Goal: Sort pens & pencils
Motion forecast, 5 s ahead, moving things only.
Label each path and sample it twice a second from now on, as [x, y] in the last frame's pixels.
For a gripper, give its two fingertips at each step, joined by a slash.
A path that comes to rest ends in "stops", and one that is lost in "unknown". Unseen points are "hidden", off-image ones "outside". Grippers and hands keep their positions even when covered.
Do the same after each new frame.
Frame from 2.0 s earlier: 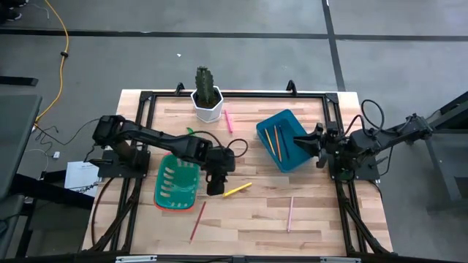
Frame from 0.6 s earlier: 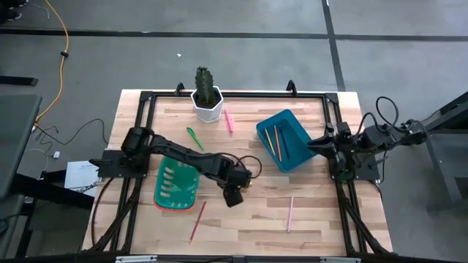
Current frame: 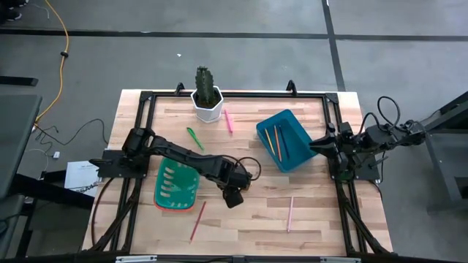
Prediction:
yellow pen: hidden hidden hidden hidden hidden hidden hidden hidden [238, 184] [225, 163] [213, 144]
robot's left gripper: [230, 185]/[232, 189] [230, 189]/[232, 193] [230, 191]/[232, 195] [230, 191]/[232, 195] [229, 190]/[231, 194] [228, 192]/[230, 196] [231, 192]/[231, 193] [226, 183]/[227, 186] [223, 172]/[224, 175] [214, 158]/[215, 161] [203, 147]/[204, 151]

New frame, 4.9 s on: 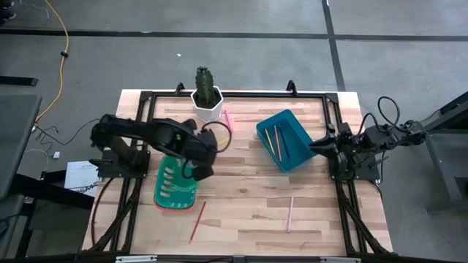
yellow pen: [214, 146] [205, 134] [182, 130] [173, 138] [174, 156] [175, 171] [178, 177] [181, 183] stops
robot's left gripper: [205, 150]/[206, 153] [194, 138]/[195, 142] [178, 131]/[178, 135] [172, 151]/[172, 154] [169, 179]/[170, 182] [165, 179]/[166, 182] [168, 182]/[170, 184] [169, 178]/[173, 184] [187, 160]/[191, 165] [188, 135]/[190, 141] [181, 128]/[181, 135]
robot's right gripper: [309, 149]/[308, 146] [309, 143]/[308, 140] [309, 135]/[309, 132] [310, 132]/[310, 130] [310, 133]/[310, 130] [309, 134]/[309, 131] [308, 137]/[308, 134] [308, 140]/[308, 137] [302, 140]/[302, 138] [291, 142]/[291, 139] [284, 126]/[284, 124]

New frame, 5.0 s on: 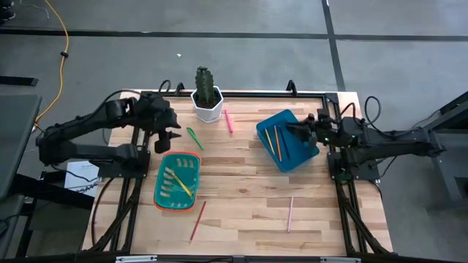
robot's left gripper: [181, 128]/[181, 135] [180, 122]/[178, 128] [182, 121]/[179, 127] [187, 123]/[183, 129] [191, 131]/[186, 136] [198, 131]/[193, 136] [201, 136]/[195, 139] [201, 140]/[196, 144] [202, 141]/[197, 145] [202, 143]/[198, 145] [198, 139]/[195, 141]
robot's right gripper: [284, 126]/[284, 124] [267, 117]/[268, 115] stops

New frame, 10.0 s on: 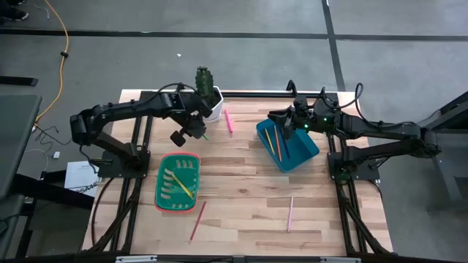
green pen: [200, 129] [190, 142] [186, 159] [182, 176] [183, 185] [186, 186] stops
robot's left gripper: [202, 133]/[201, 134] [193, 145]/[193, 146] [185, 167]/[183, 168] [179, 183]/[178, 184] [177, 179]/[175, 181] [187, 174]/[183, 178] [203, 140]/[203, 147] [199, 115]/[201, 122] [172, 100]/[175, 106] [169, 110]/[172, 116] [168, 117]/[170, 123]
robot's right gripper: [267, 115]/[269, 113] [267, 114]/[269, 112] [267, 114]/[269, 112] [267, 114]/[269, 112] [267, 115]/[268, 113] [267, 116]/[268, 114] [266, 115]/[266, 113] [259, 134]/[259, 131] [245, 120]/[247, 117] [231, 116]/[234, 114] [225, 118]/[228, 116]

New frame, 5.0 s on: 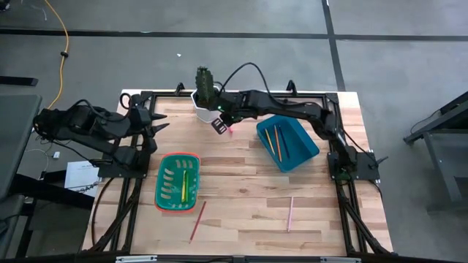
robot's right gripper: [225, 118]/[228, 116] [226, 123]/[229, 121] [227, 128]/[230, 127] [229, 133]/[232, 131] [227, 127]/[231, 126] [229, 129]/[233, 128] [229, 130]/[233, 129] [229, 130]/[233, 128] [227, 131]/[231, 129] [225, 130]/[229, 128] [219, 123]/[223, 121]

